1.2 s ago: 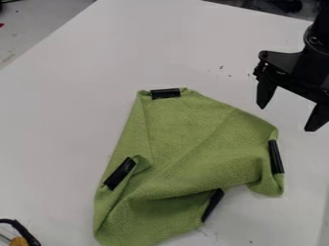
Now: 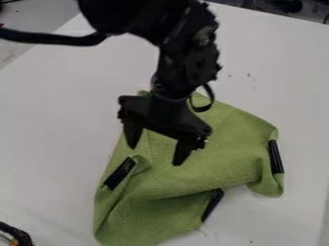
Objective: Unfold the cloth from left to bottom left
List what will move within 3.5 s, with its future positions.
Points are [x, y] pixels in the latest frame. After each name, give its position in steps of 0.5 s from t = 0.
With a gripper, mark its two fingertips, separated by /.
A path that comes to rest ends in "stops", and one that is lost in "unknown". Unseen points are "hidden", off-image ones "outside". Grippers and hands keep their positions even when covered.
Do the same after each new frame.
green cloth with black tape: [180, 162] [180, 162] [180, 162] [180, 162] [180, 162] [172, 160] [161, 162] [153, 164]
black robot gripper: [133, 148]/[177, 164] [116, 158]/[158, 172] [115, 163]/[147, 173] [118, 167]/[138, 172] [121, 171]/[129, 172] [91, 144]/[98, 144] [61, 164]/[69, 164] [44, 182]/[52, 183]

